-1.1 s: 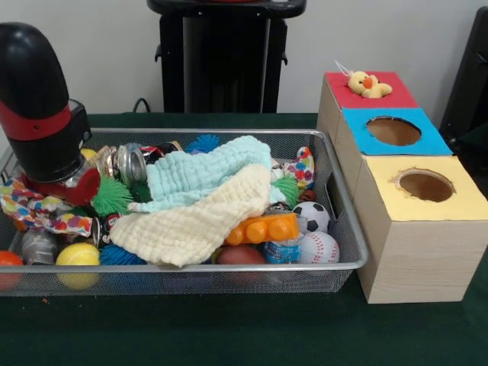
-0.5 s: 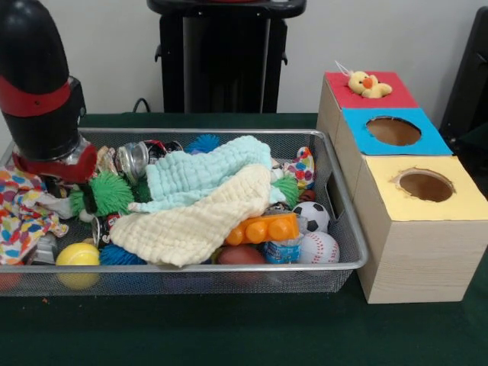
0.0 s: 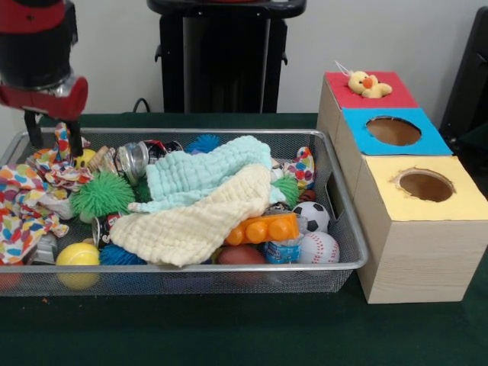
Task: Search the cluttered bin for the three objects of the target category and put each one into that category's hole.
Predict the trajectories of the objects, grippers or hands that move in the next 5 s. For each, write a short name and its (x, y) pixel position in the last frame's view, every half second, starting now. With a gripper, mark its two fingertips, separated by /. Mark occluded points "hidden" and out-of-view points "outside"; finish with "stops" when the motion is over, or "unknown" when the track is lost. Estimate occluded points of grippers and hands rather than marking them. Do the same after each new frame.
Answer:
mint cloth: (206, 174) (206, 174) (206, 174) (206, 175) (203, 179) (189, 182) (159, 181) (62, 173) (17, 166) (26, 169) (26, 170)
cream cloth: (195, 221) (195, 221) (195, 221) (192, 221) (182, 221) (169, 225) (151, 222) (76, 208) (32, 199) (42, 205) (44, 205)
large polka-dot wrapper: (23, 211) (23, 211) (23, 211) (23, 211) (23, 211) (23, 211) (22, 211) (15, 214) (4, 220) stops
purple spiky ball: hidden hidden hidden hidden hidden hidden hidden (105, 165) (73, 162) stops
gripper: (65, 149)/(37, 143) (102, 112)/(71, 107) (194, 131)/(164, 129) (232, 185)/(203, 185) (212, 206)/(186, 204) (182, 211)/(182, 211) (141, 192)/(141, 192) (14, 165)/(14, 165) outside (2, 178)/outside (3, 177)/outside

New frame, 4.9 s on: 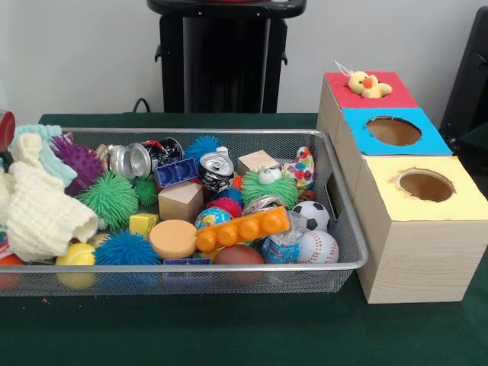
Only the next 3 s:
cream cloth: (42, 205) (54, 204) (57, 200) stops
dark blue toy brick: (176, 174) (176, 174) (176, 174) (176, 174) (176, 174) (178, 186) (174, 194)
wooden cube: (181, 202) (181, 202) (181, 202) (181, 202) (181, 202) (192, 205) (193, 206)
crushed black and silver can: (216, 172) (216, 172) (216, 172) (216, 172) (216, 172) (229, 173) (227, 174)
gripper: (2, 178)/outside (22, 167)/outside (104, 159)/(73, 159) (160, 153)/(130, 155) (172, 156)/(145, 156) (204, 165)/(180, 161) (218, 154)/(195, 150)

